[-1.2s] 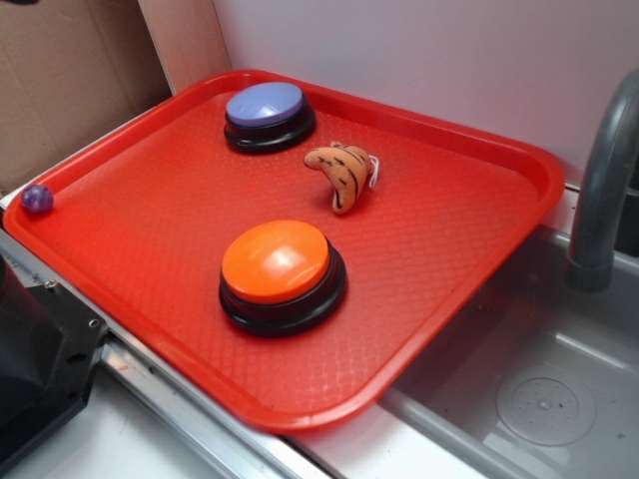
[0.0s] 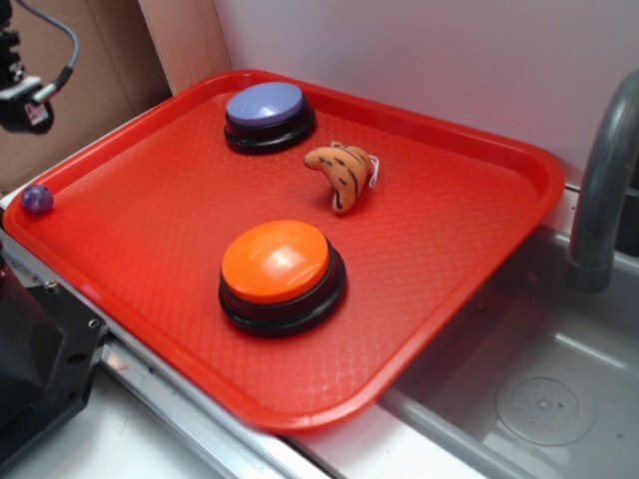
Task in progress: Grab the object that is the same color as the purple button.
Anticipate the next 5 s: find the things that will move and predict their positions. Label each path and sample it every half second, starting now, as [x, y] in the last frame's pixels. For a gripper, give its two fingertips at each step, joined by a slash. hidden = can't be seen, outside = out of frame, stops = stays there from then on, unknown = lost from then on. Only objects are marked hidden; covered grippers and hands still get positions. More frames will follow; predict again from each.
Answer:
small purple ball: [37, 199] [37, 199] [37, 199] [39, 197] [45, 194] [45, 196] [45, 205] [37, 206] [50, 191] stops
robot's right gripper: outside/[35, 133] outside/[14, 177] outside/[19, 185] [14, 169]/[31, 206] [35, 185]/[48, 217] [38, 190]/[47, 209] [47, 192]/[52, 204] [52, 192]/[57, 207] [15, 183]/[28, 210] [45, 166]/[57, 199] outside/[44, 186]

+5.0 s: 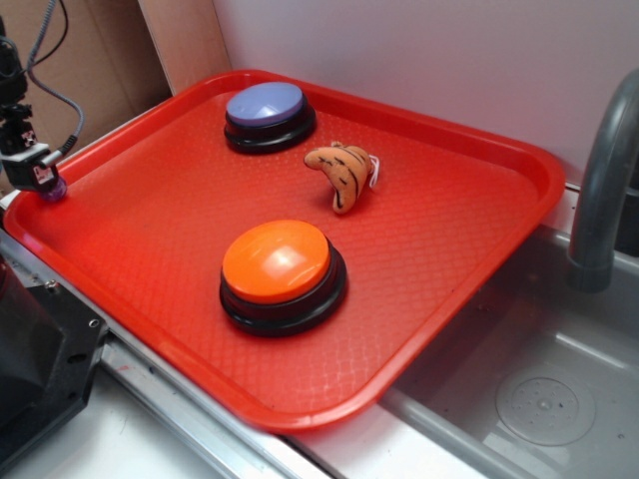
small purple ball: [52, 188] [53, 186] [56, 184] [59, 181] [63, 179] [74, 173] [82, 169] [66, 174] [36, 163] [19, 126] [53, 107]
robot's right gripper: outside/[44, 186] outside/[57, 183] outside/[63, 178] outside/[65, 176] [0, 193]/[69, 173] [29, 195]/[88, 169] [48, 196]/[95, 176] [53, 196]/[92, 180] [12, 165]/[58, 151] [9, 138]/[58, 135] [75, 88]/[120, 92]

